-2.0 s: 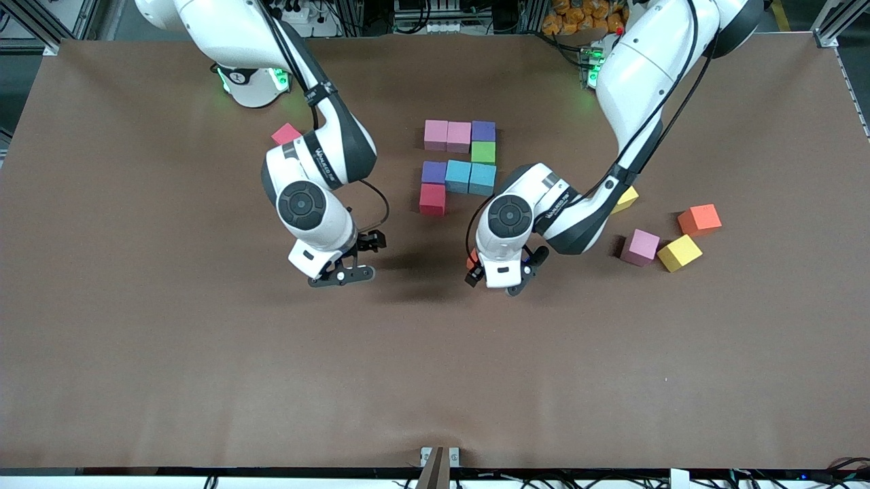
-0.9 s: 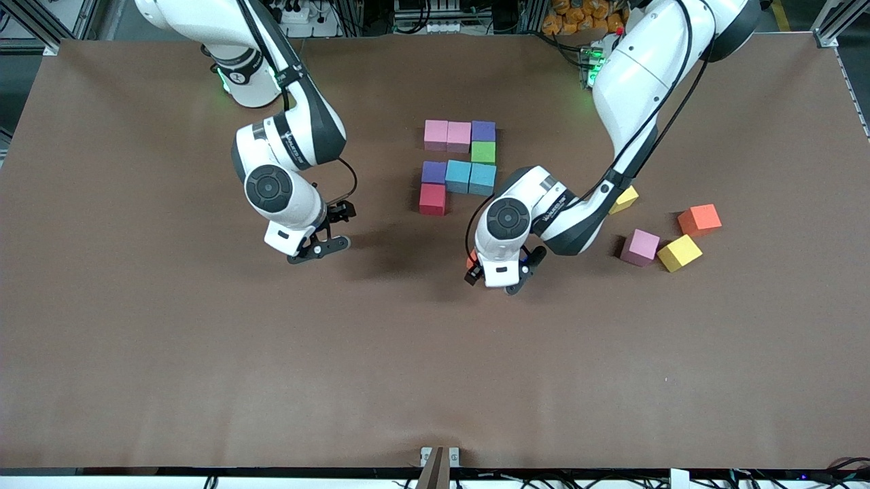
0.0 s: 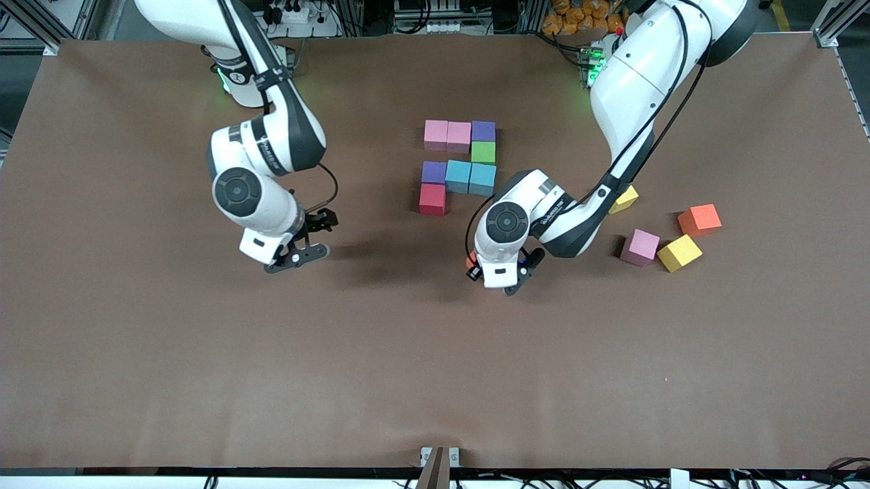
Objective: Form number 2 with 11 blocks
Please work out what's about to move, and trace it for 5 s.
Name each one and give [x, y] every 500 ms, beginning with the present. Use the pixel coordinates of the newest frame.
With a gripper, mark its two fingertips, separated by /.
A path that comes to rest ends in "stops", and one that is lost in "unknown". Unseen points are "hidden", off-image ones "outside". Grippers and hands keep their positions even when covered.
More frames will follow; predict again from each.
orange cube: [483, 259] [478, 258] hidden hidden [447, 241] [440, 237] [433, 229] stops
robot's left gripper: [478, 272]/[493, 253] [476, 273]/[493, 257] [457, 270]/[479, 261] [441, 258]/[464, 255] [430, 247]/[453, 246] [427, 244]/[451, 244] [419, 233]/[442, 236] stops
robot's right gripper: [291, 240]/[328, 228] [287, 238]/[323, 225] [283, 221]/[315, 205] [278, 215]/[310, 199] [277, 207]/[307, 190] [276, 203]/[306, 187] [273, 212]/[304, 196] [268, 218]/[299, 203] stops

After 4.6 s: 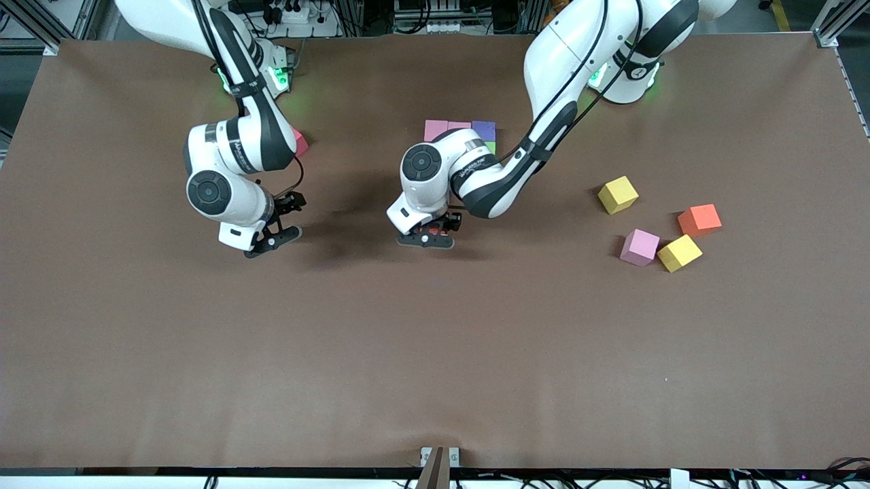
robot's left gripper: [422, 229]/[444, 231] [421, 229]/[444, 231] [421, 229]/[444, 231] [421, 230]/[443, 231] [421, 230]/[443, 231] [420, 230]/[443, 231] [412, 230]/[447, 232] [427, 233]/[466, 231] [548, 270]/[592, 264] [598, 271]/[640, 269] [636, 264]/[677, 266]
robot's right gripper: [265, 223]/[297, 207] [265, 223]/[297, 207] [265, 222]/[297, 206] [264, 218]/[296, 202] [262, 198]/[291, 180] [266, 178]/[294, 160] [278, 167]/[303, 146] [282, 159]/[306, 138] [287, 156]/[309, 134] [284, 155]/[306, 134] [279, 154]/[301, 134]

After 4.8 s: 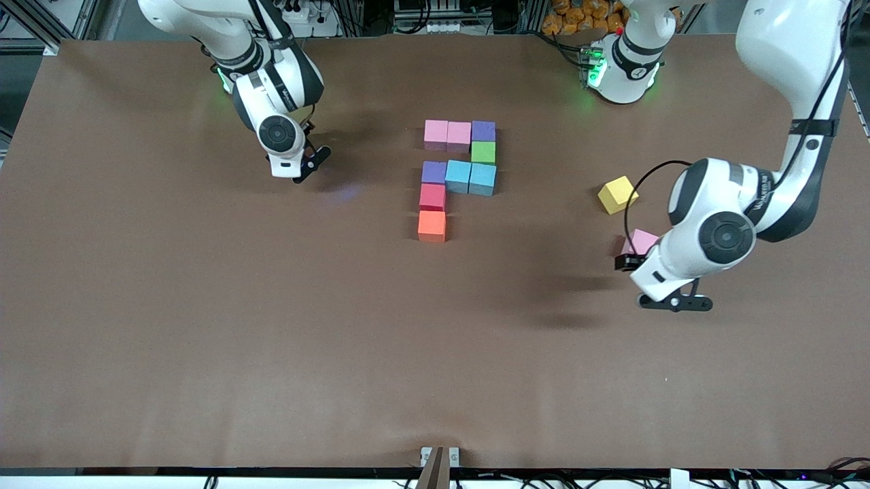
crimson cube: hidden hidden hidden hidden hidden [343, 213] [397, 218] [441, 221] [459, 223] stops
light pink cube: [640, 247] [639, 247] [639, 248] [639, 249] [639, 249] [639, 249] [639, 249] [639, 249] [640, 251] [644, 258] [670, 264]
robot's left gripper: [625, 269]/[667, 270] [638, 253]/[678, 260] [629, 248]/[666, 258] [634, 241]/[669, 255] [628, 237]/[662, 252] [625, 236]/[659, 251] [624, 238]/[657, 252] [626, 239]/[659, 253] [627, 241]/[655, 252] [635, 250]/[656, 258] [665, 255]/[689, 259]
robot's right gripper: [281, 154]/[303, 133] [281, 151]/[296, 138] [279, 160]/[294, 145] [286, 183]/[300, 164] [299, 208]/[312, 187] [342, 231]/[352, 209] [405, 231]/[410, 208] [448, 233]/[450, 210] [467, 234]/[469, 212] [466, 236]/[468, 214] [461, 238]/[463, 217]

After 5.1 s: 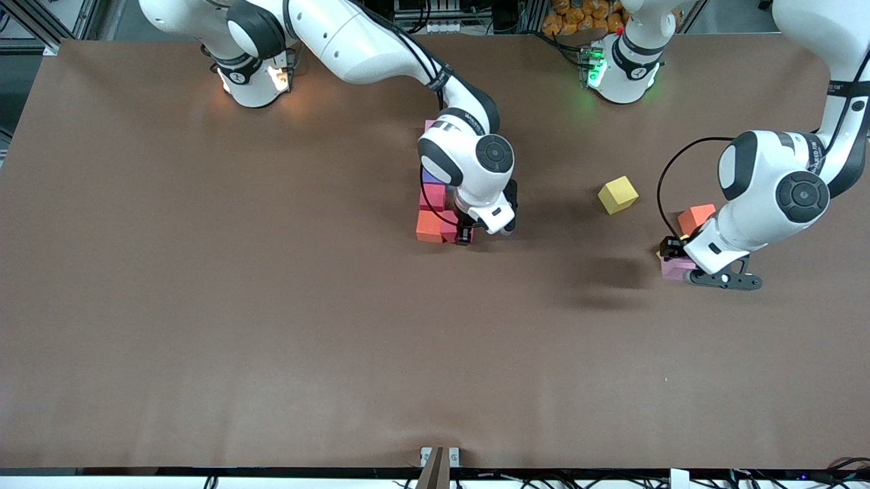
light pink cube: [677, 265] [677, 268] [681, 270] [687, 270] [690, 271] [693, 272] [696, 273] [680, 272] [636, 263] [592, 253] [560, 248]
robot's left gripper: [667, 258]/[692, 261] [665, 263]/[690, 262] [670, 265]/[694, 264] [676, 265]/[700, 263] [678, 266]/[701, 264] [681, 268]/[704, 266] [685, 268]/[709, 265] [668, 272]/[690, 265] [626, 270]/[644, 256] [578, 261]/[593, 243] [552, 261]/[560, 239]
robot's right gripper: [459, 239]/[461, 218] [455, 240]/[456, 219] [453, 242]/[455, 220] [452, 250]/[455, 218] [460, 247]/[462, 215] [451, 250]/[456, 216] [358, 312]/[381, 276] [225, 347]/[268, 312] [147, 310]/[196, 284] [99, 241]/[152, 220] [48, 212]/[106, 197]

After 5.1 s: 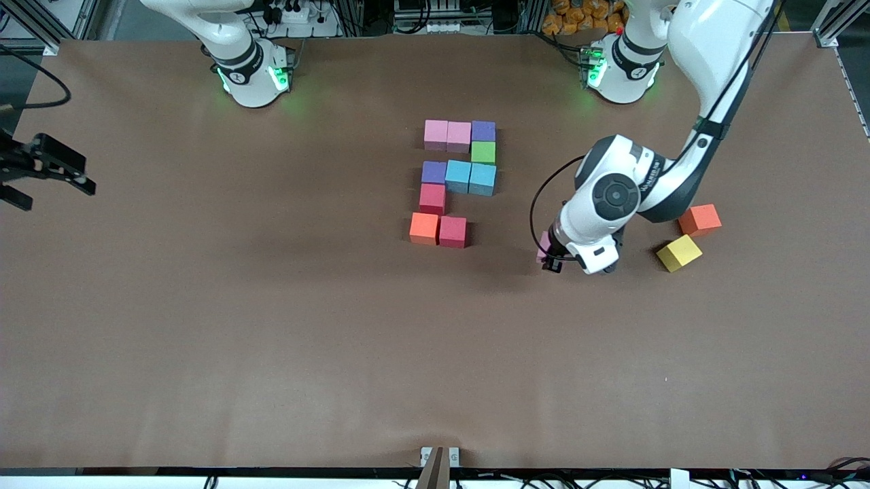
light pink cube: [553, 247] [523, 244] [501, 239] [488, 238] [482, 237] stops
robot's left gripper: [546, 262]/[551, 240] [522, 257]/[522, 235] [495, 252]/[496, 231] [482, 250]/[483, 230] [479, 250]/[478, 230] [476, 249]/[476, 229] [475, 248]/[475, 228] [472, 248]/[473, 223] [477, 255]/[477, 223] stops
robot's right gripper: [37, 206]/[95, 192] [21, 179]/[79, 171] [21, 182]/[80, 177] [27, 187]/[84, 187] [32, 200]/[91, 196] [31, 217]/[89, 213] [32, 218]/[91, 214] [23, 217]/[83, 213] stops

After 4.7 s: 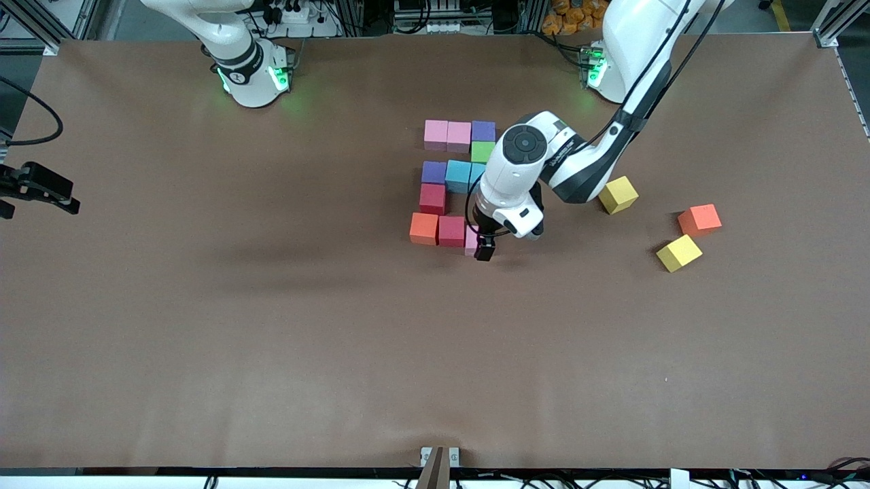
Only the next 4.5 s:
robot's left gripper: [479, 256]/[478, 222] [489, 260]/[490, 225] [520, 269]/[528, 234] [548, 260]/[564, 224] [585, 245]/[612, 210] [639, 235]/[681, 213] [710, 204]/[764, 196] [741, 181]/[798, 179] [727, 176]/[785, 176] [732, 177]/[790, 176]
robot's right gripper: [17, 214]/[77, 210] [18, 213]/[78, 209] [19, 213]/[79, 209] [23, 213]/[83, 208] [29, 212]/[88, 207] [34, 210]/[92, 206] [33, 210]/[91, 205] [33, 210]/[91, 205] [29, 208]/[88, 203] [17, 195]/[78, 190]

